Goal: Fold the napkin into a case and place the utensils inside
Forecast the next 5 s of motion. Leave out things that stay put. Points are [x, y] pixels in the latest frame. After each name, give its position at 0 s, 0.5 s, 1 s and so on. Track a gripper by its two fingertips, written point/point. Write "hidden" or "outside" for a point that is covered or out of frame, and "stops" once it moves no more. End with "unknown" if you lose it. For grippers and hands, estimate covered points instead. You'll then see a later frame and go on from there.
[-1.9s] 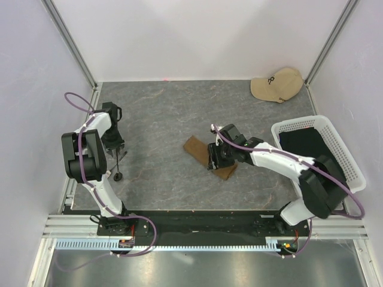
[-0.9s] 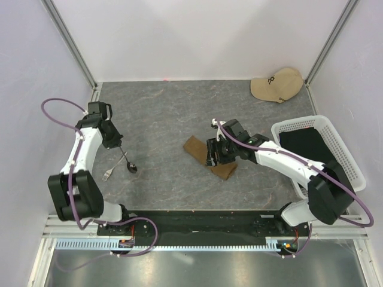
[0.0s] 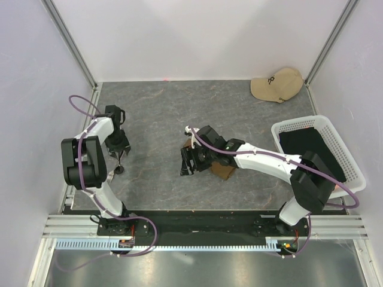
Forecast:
black spoon: [119, 162] [119, 162] [121, 161] [129, 157] [158, 159] [168, 163] [183, 156] [215, 160] [228, 171] [224, 169] [220, 166]
robot's left gripper: [118, 158]/[126, 155] [117, 159]/[120, 158] [120, 158]/[120, 158] [127, 153]/[127, 153] [157, 152]/[157, 152] [164, 158]/[164, 158] [166, 153]/[174, 145] [197, 140]/[197, 140] [198, 149]/[198, 149] [198, 148]/[198, 148] [196, 145]/[196, 145]
robot's right gripper: [182, 173]/[193, 169] [191, 169]/[202, 165] [193, 168]/[203, 164] [192, 170]/[203, 166] [169, 173]/[180, 169] [174, 167]/[177, 166] [187, 163]/[187, 163] [235, 170]/[235, 170] [241, 181]/[241, 181] [234, 177]/[234, 177] [233, 174]/[233, 174]

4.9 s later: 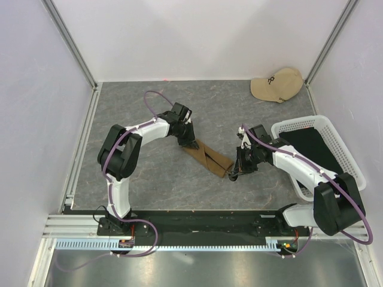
brown folded napkin: [207, 156] [205, 155] [203, 154] [202, 152] [200, 151] stops
black spoon: [221, 167] [218, 164] [216, 160] [213, 156] [212, 154] [210, 153] [210, 153] [208, 150] stops
robot's left gripper: [198, 147]/[198, 147] [189, 142]/[189, 142] [189, 142]/[189, 142] [189, 143]/[189, 143] [187, 141]/[188, 141] [182, 138]/[182, 138] [182, 138]/[182, 138] [183, 139]/[183, 139] [173, 137]/[182, 133] [123, 150]/[136, 145] [114, 164]/[127, 160]
robot's right gripper: [233, 174]/[233, 174] [231, 171]/[231, 171] [226, 165]/[226, 165] [223, 161]/[223, 161] [221, 158]/[225, 158] [223, 161]/[228, 161] [226, 162]/[226, 162] [223, 157]/[223, 157] [219, 156]/[230, 156] [216, 149]/[232, 149] [212, 154]/[226, 152]

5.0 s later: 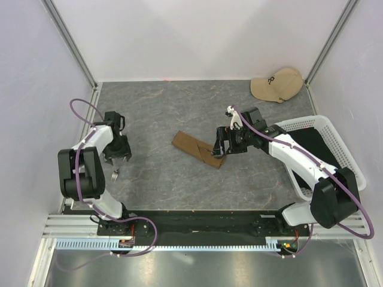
silver fork: [119, 167] [124, 166] [145, 152] [183, 153] [198, 153] hidden hidden hidden [206, 145] stops
robot's left gripper: [113, 164]/[127, 161] [125, 163]/[125, 163] [143, 155]/[143, 155] [186, 147]/[186, 147] [194, 148]/[194, 148] [187, 151]/[198, 138] [194, 142]/[204, 131] [203, 135]/[203, 135] [207, 133]/[207, 133] [205, 135]/[205, 135] [201, 132]/[201, 132]
robot's right gripper: [212, 154]/[226, 152] [212, 154]/[226, 152] [206, 164]/[220, 161] [191, 162]/[203, 158] [195, 162]/[195, 162] [209, 158]/[209, 158] [208, 159]/[208, 159] [204, 164]/[219, 154] [214, 163]/[225, 164] [216, 161]/[220, 163] [216, 159]/[219, 161]

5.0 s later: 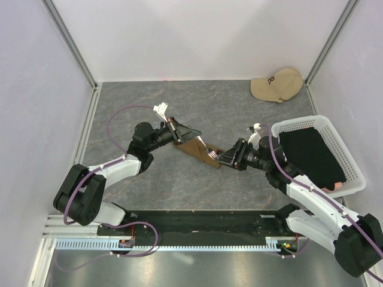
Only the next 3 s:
silver fork: [206, 147] [206, 146] [218, 153] [218, 159] [214, 156] [211, 154] [205, 152]
robot's left gripper: [201, 132]/[201, 132] [200, 131]/[200, 131] [186, 128]/[186, 128] [182, 142]/[182, 142] [178, 140]/[178, 140] stops
robot's right gripper: [216, 158]/[219, 161] [216, 155]/[216, 155] [232, 161]/[232, 161] [233, 166]/[233, 166] [229, 163]/[229, 163] [223, 159]/[223, 159] [215, 156]/[215, 156]

